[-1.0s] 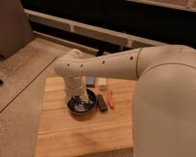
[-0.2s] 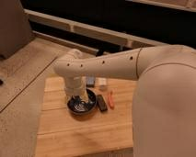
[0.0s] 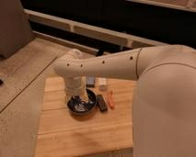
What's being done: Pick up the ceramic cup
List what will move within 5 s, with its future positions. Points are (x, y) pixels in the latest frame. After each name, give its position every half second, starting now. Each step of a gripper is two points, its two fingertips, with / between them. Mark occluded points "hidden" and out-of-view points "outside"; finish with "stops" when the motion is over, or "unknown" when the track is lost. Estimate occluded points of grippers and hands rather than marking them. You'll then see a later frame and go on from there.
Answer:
robot's right gripper: (68, 104)/(88, 102) (68, 104)/(88, 102) (70, 100)/(89, 97) (71, 84)/(88, 80) (73, 81)/(89, 78) (74, 78)/(90, 76) (76, 77)/(90, 75) (76, 79)/(90, 77) (73, 78)/(86, 77) (75, 80)/(88, 79) (81, 81)/(87, 80)

